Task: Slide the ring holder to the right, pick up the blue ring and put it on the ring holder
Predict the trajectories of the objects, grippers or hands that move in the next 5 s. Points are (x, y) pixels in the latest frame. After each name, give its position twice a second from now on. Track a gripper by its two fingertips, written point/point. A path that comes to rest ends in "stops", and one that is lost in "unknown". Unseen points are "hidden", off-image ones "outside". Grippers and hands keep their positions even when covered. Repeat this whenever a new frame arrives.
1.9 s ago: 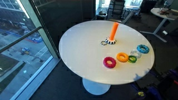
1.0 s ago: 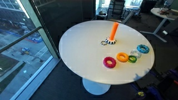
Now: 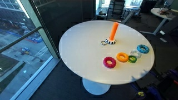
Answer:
gripper: (172, 30)/(158, 37) (166, 33)/(151, 39) (158, 29)/(143, 31) (156, 28)/(140, 28) (156, 28)/(141, 28) (155, 29)/(141, 30) (152, 30)/(139, 31) (150, 29)/(137, 30) (143, 29)/(131, 29) (136, 27)/(124, 27) (132, 25)/(120, 24)

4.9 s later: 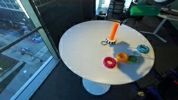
orange ring holder with striped base: (112, 34) (112, 34) (112, 34) (112, 34) (111, 34) (113, 34) (114, 34) (118, 36) (118, 37) (120, 38) (122, 39)
gripper: (133, 25)/(121, 25) (129, 26)/(118, 26) (123, 28)/(113, 27) (121, 26)/(110, 25) (119, 24)/(110, 24) (117, 25)/(113, 24) (119, 25)/(114, 25) (123, 26)/(118, 26) (124, 27)/(119, 27) (126, 29)/(120, 29) (128, 30)/(123, 29)

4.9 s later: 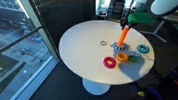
gripper: (128, 29)/(122, 29) (132, 29)/(121, 29) (134, 30)/(123, 30) (139, 32)/(127, 32) (143, 32)/(130, 32) (147, 36)/(135, 36) (148, 40)/(137, 39) (148, 40)/(137, 40) (150, 41)/(138, 41) (153, 44)/(142, 44) (154, 47)/(142, 46)

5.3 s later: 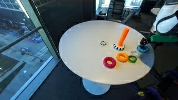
blue ring: (143, 49) (143, 49) (143, 47) (144, 39) (143, 32) (139, 27) (134, 22) (131, 22) (129, 23) (128, 25) (127, 26)
gripper: (154, 48)/(142, 48) (152, 50)/(143, 49) (149, 48)/(145, 48) (150, 42)/(146, 41) (149, 34)/(145, 33) (146, 28)/(141, 27) (141, 25)/(136, 24) (137, 24)/(133, 24) (136, 26)/(131, 26) (135, 28)/(130, 28) (134, 29)/(130, 29)

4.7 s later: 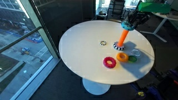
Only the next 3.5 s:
blue ring: (128, 26) (127, 26) (126, 29) (122, 39) (120, 44) stops
gripper: (134, 29)/(130, 28) (134, 29)/(130, 28) (134, 29)/(129, 28) (138, 29)/(127, 28) (142, 29)/(129, 29) (149, 29)/(135, 31) (157, 30)/(144, 33) (171, 27)/(157, 32)

